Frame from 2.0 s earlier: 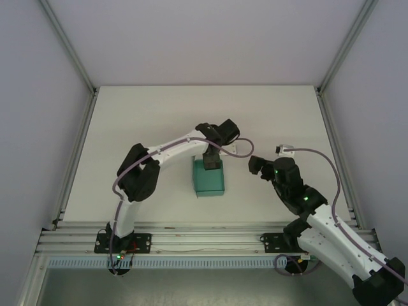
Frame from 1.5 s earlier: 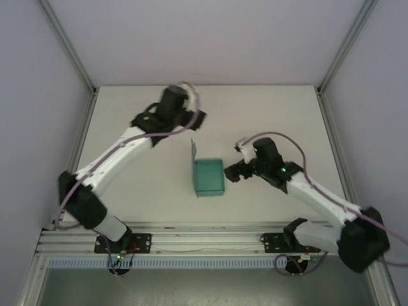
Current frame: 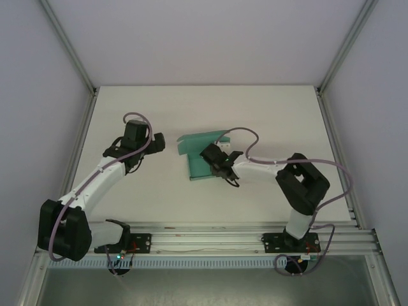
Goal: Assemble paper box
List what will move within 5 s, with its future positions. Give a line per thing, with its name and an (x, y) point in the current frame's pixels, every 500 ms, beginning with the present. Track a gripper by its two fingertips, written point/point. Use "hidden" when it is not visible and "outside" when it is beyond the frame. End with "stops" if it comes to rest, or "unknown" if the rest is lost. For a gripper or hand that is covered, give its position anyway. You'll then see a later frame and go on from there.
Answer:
teal paper box: (205, 156) (205, 156) (205, 156) (204, 152) (205, 142) (206, 142) (206, 144) (206, 148) (206, 151) (207, 154) (209, 154)
robot's left gripper: (136, 141)/(159, 138) (160, 134)/(179, 143) (178, 135)/(188, 145) (186, 140)/(187, 141) (189, 126)/(191, 126) (192, 127)/(194, 127) (190, 139)/(196, 139) (178, 136)/(199, 136) (171, 132)/(191, 127) (184, 146)/(196, 142) (188, 151)/(196, 149)
robot's right gripper: (214, 169)/(223, 166) (218, 153)/(237, 138) (218, 143)/(222, 132) (220, 141)/(221, 140) (220, 137)/(220, 136) (218, 136)/(218, 136) (219, 142)/(219, 142) (219, 146)/(219, 146) (218, 150)/(219, 149) (216, 160)/(224, 157) (220, 173)/(240, 165)

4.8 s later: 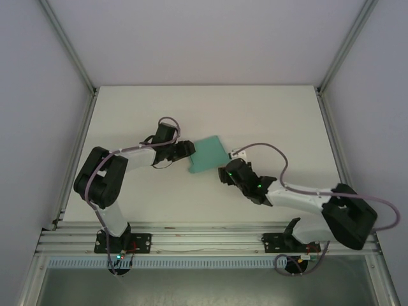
teal paper box: (209, 154) (210, 154) (210, 156) (210, 154) (211, 151) (214, 154) (215, 161) (214, 162) (213, 163) (212, 166) (213, 168)
robot's left gripper: (186, 152)/(195, 149) (192, 150)/(197, 148) (192, 149)/(194, 148) (190, 149)/(192, 148) (183, 139)/(196, 139) (201, 144)/(209, 167) (202, 152)/(206, 175) (202, 152)/(205, 165) (202, 153)/(204, 164) (201, 162)/(201, 172) (202, 163)/(202, 172)
robot's right gripper: (220, 171)/(235, 164) (224, 153)/(245, 150) (218, 149)/(234, 150) (211, 151)/(220, 153) (213, 146)/(218, 149) (222, 146)/(227, 153) (221, 149)/(227, 158) (221, 148)/(227, 160) (237, 133)/(252, 148) (236, 144)/(250, 136) (230, 159)/(234, 152)

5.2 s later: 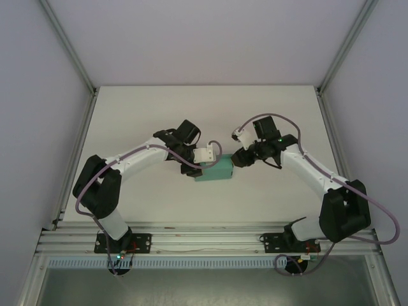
robot's left gripper: (202, 163)/(202, 172) (202, 162)/(203, 171) (202, 161)/(203, 170) (202, 160)/(203, 169) (202, 160)/(202, 169) (201, 149)/(206, 169) (183, 142)/(198, 158) (187, 152)/(194, 159) (192, 157)/(193, 158) stops
robot's right gripper: (230, 159)/(233, 154) (229, 156)/(229, 155) (228, 154)/(228, 153) (228, 155)/(229, 155) (228, 154)/(228, 154) (227, 155)/(227, 155) (227, 156)/(227, 156) (227, 155)/(227, 155) (226, 156)/(226, 156) stops

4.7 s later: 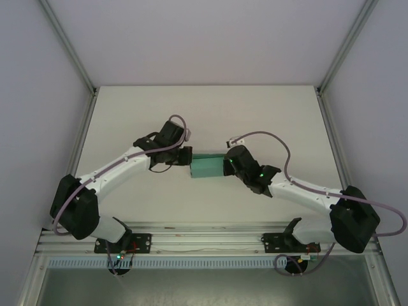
robot's left gripper: (191, 158)/(191, 158) (193, 159)/(194, 159) (195, 161)/(195, 161) (197, 160)/(197, 161) (197, 161)/(198, 161) (188, 168)/(202, 173) (182, 158)/(204, 163) (193, 167)/(201, 168) (199, 167)/(200, 167) (186, 163)/(204, 164) (153, 137)/(176, 134)
robot's right gripper: (225, 158)/(225, 158) (226, 157)/(226, 157) (226, 160)/(228, 159) (224, 159)/(238, 154) (228, 154)/(236, 153) (228, 157)/(232, 156) (228, 157)/(231, 157) (228, 158)/(231, 158) (231, 159)/(231, 159) (228, 158)/(235, 157) (212, 161)/(227, 142)

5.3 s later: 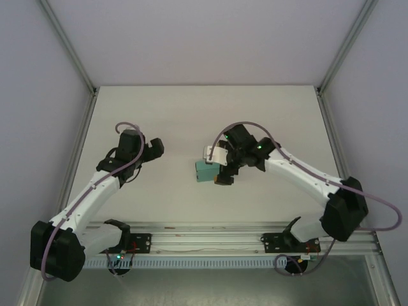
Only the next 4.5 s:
teal paper box: (214, 170) (215, 170) (215, 164) hidden (216, 149) stops
robot's left gripper: (137, 149)/(159, 144) (135, 153)/(157, 147) (134, 154)/(157, 148) (137, 156)/(158, 150) (137, 157)/(158, 151) (137, 155)/(158, 150) (134, 150)/(157, 146) (111, 146)/(134, 141) (114, 148)/(137, 144) (117, 140)/(139, 137)
robot's right gripper: (214, 178)/(212, 153) (213, 179)/(207, 163) (213, 169)/(210, 161) (211, 151)/(210, 143) (212, 149)/(211, 138) (214, 173)/(213, 150) (218, 159)/(228, 135) (269, 140)/(293, 137) (269, 147)/(290, 147) (274, 140)/(295, 142)

